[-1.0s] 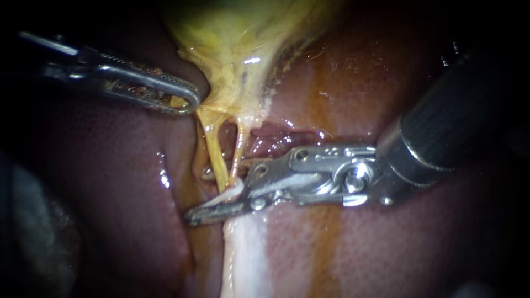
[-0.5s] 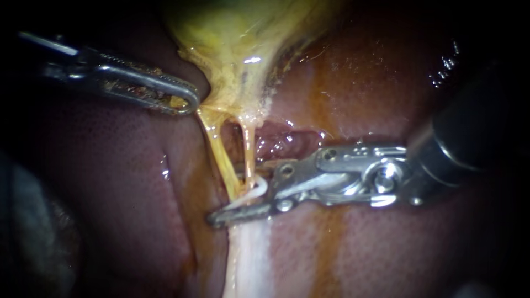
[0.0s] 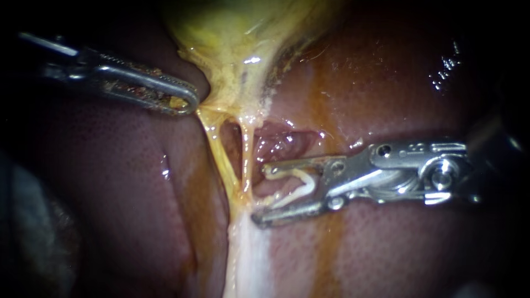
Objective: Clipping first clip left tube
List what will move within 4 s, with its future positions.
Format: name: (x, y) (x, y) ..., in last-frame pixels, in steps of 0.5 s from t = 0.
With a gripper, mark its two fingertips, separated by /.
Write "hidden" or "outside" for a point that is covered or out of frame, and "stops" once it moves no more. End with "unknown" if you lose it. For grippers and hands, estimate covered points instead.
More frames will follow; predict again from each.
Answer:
white surgical clip: (291, 185) (291, 179) (263, 180) (250, 190) (236, 199) (222, 208) (218, 211) (218, 210) (213, 205)
yellow duct tube: (223, 166) (223, 166) (222, 165) (220, 166) (218, 166) (215, 167) (211, 168) stops
right gripper: (264, 170)/(253, 219) (260, 162)/(248, 214) (234, 165)/(223, 215) (219, 174)/(210, 224) (205, 183)/(197, 233) (190, 192)/(185, 243) (184, 197)/(178, 247) (182, 202)/(178, 240) (177, 204)/(175, 221)

